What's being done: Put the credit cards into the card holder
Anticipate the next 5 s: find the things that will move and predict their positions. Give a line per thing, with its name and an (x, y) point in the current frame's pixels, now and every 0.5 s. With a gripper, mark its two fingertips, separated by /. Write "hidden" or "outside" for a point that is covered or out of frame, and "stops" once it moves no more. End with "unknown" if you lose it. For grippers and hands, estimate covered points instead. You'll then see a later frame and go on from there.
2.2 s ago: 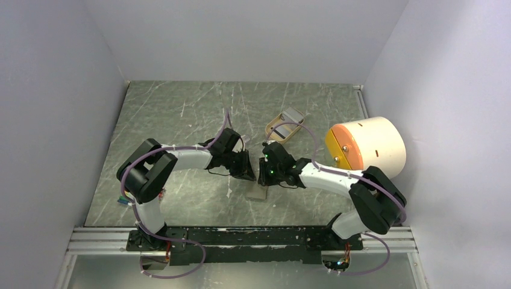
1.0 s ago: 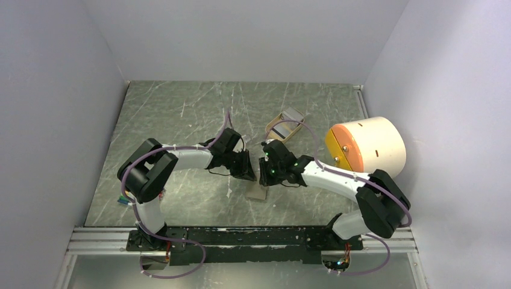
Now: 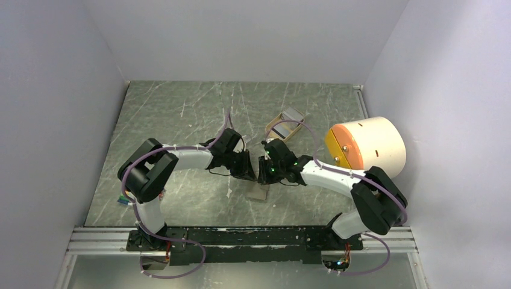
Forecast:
robot's left gripper: (256, 180)/(257, 180) (257, 181)/(257, 180) (257, 181)/(258, 180) (257, 181)/(258, 181) (257, 181)/(258, 181) (257, 181)/(258, 181) (258, 181)/(258, 181) (258, 181)/(258, 181) (257, 181)/(258, 181) (244, 161)/(248, 160) (206, 123)/(226, 123)
robot's right gripper: (259, 181)/(263, 180) (261, 179)/(265, 178) (260, 184)/(264, 183) (261, 186)/(264, 185) (260, 186)/(263, 186) (260, 186)/(262, 186) (258, 186)/(261, 186) (258, 187)/(260, 187) (257, 186)/(260, 186) (258, 181)/(268, 180) (255, 141)/(279, 138)

